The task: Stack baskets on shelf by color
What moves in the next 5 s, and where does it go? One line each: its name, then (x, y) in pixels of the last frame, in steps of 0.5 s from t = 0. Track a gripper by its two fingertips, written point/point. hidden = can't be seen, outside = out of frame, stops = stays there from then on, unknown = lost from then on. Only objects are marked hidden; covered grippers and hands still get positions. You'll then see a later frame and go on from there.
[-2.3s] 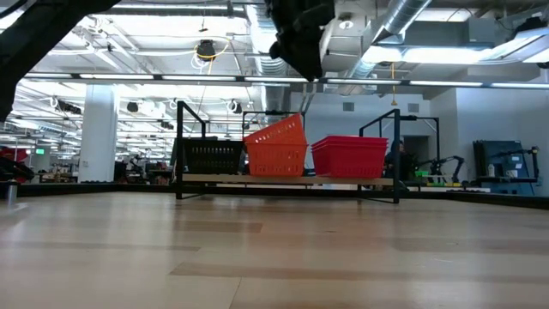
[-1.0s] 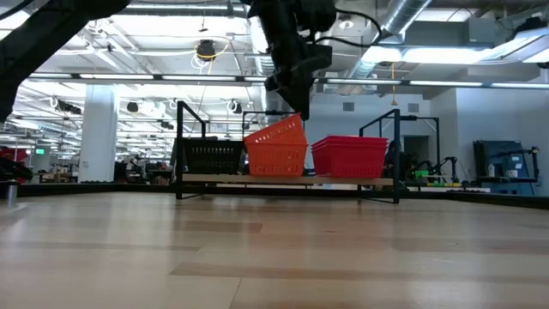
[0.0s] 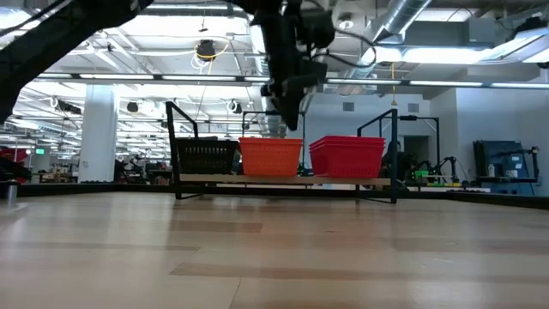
left gripper: (292, 130)/(295, 130) (290, 146)/(294, 146) (289, 162)/(293, 162) (293, 166)/(296, 165) (292, 135)/(295, 134) (280, 98)/(283, 97) (262, 73)/(266, 72) (245, 48)/(250, 47) (245, 48)/(250, 47) (245, 47)/(249, 46) (244, 43)/(249, 42)
right gripper: outside outside outside outside outside outside outside (359, 135)/(365, 136) (352, 151)/(357, 152) (345, 161)/(350, 162) (341, 160)/(346, 160)

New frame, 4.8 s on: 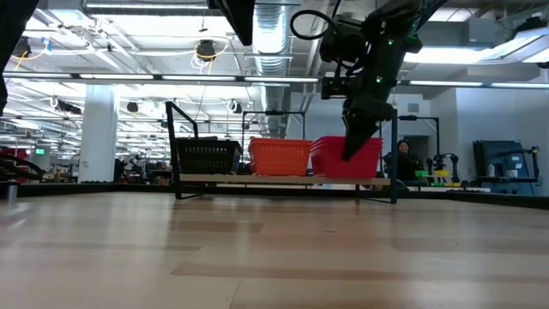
black plastic basket: hidden hidden hidden hidden hidden hidden hidden hidden (468, 194) (427, 192) (371, 189)
left gripper: (244, 45)/(249, 45) (244, 42)/(249, 41) (248, 41)/(252, 40) (268, 33)/(273, 33) (287, 27)/(292, 26) (292, 30)/(297, 28) (293, 32)/(298, 30) (291, 33)/(296, 31) (290, 33)/(295, 32) (284, 35)/(290, 34) (277, 37)/(282, 36)
right gripper: (341, 160)/(347, 160) (352, 129)/(357, 130) (416, 81)/(420, 82) outside outside outside outside outside (491, 206)/(501, 208) (444, 201)/(453, 203) (379, 193)/(387, 194)

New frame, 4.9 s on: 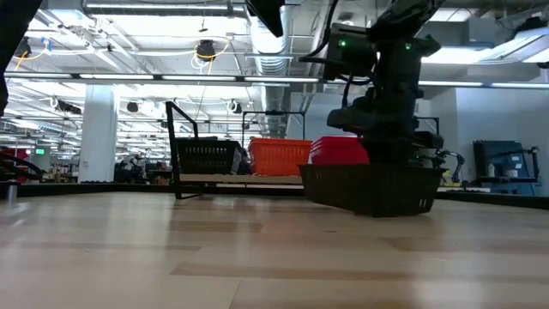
black plastic basket: (372, 189) (365, 189) (360, 189) (356, 189) (353, 189) (353, 189) (353, 189) (353, 189) (353, 189) (336, 186) (304, 69)
left gripper: (277, 37)/(282, 36) (276, 38)/(281, 37) (275, 49)/(279, 47) (274, 64)/(278, 61) (281, 87)/(285, 83) (299, 124)/(305, 121) (317, 162)/(326, 158) (323, 180)/(332, 176) (321, 186)/(329, 183) (299, 200)/(305, 197) (280, 75)/(284, 73)
right gripper: (383, 194)/(389, 196) (364, 187)/(378, 189) (377, 138)/(391, 141) (399, 78)/(411, 83) (412, 42)/(423, 48) outside outside outside outside outside outside

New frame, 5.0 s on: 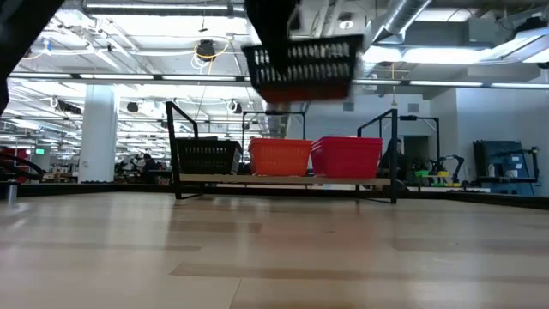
black plastic basket: (304, 69) (278, 81) (253, 94) (229, 105) (213, 110) (220, 116) (215, 128) (214, 136) (215, 143) (215, 150) (215, 153)
left gripper: (280, 75)/(284, 73) (269, 87)/(273, 85) (259, 99)/(262, 97) (249, 110)/(252, 108) (242, 112)/(245, 112) (246, 118)/(250, 118) (241, 132)/(244, 132) (244, 127)/(251, 126) (253, 109)/(267, 106) (262, 92)/(282, 87) (233, 62)/(266, 59)

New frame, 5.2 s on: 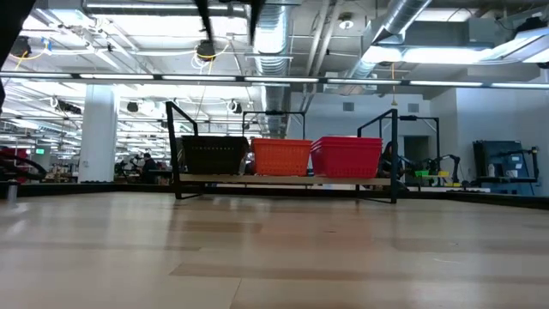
orange plastic basket: hidden hidden hidden hidden hidden hidden (222, 77) (263, 76) (273, 109) (278, 128) (277, 130)
left gripper: (212, 46)/(251, 45) outside outside outside outside outside (250, 65)/(261, 63) (280, 56)/(290, 59) (291, 93)/(300, 101) (296, 113)/(305, 125) (294, 114)/(304, 125)

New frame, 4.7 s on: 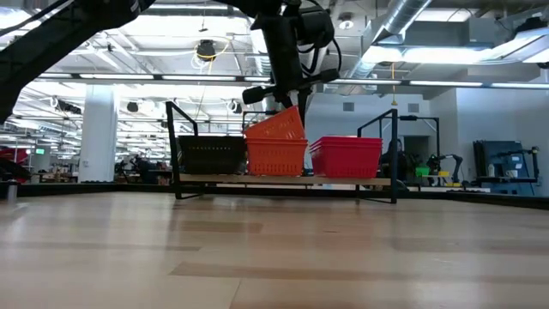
orange plastic basket: (276, 155) (276, 155) (276, 155) (272, 156) (267, 156) stops
orange plastic basket: (276, 159) (276, 159) (276, 159) (272, 159) (267, 159) stops
black plastic basket: (212, 156) (212, 156) (212, 156) (206, 156) (200, 156) stops
black plastic basket: (213, 153) (213, 153) (213, 153) (207, 152) (201, 152) stops
orange plastic basket: (275, 130) (278, 130) (281, 130) (275, 130) (267, 132) (261, 132) (262, 132) (266, 131) (268, 131) (268, 131) (266, 136)
left gripper: (293, 116)/(303, 128) (295, 114)/(304, 124) (296, 111)/(306, 119) (291, 114)/(301, 122) (286, 117)/(294, 126) (279, 118)/(292, 128) (280, 115)/(296, 122) (288, 108)/(293, 108) (288, 110)/(292, 113) (288, 110)/(293, 114) (285, 112)/(294, 116)

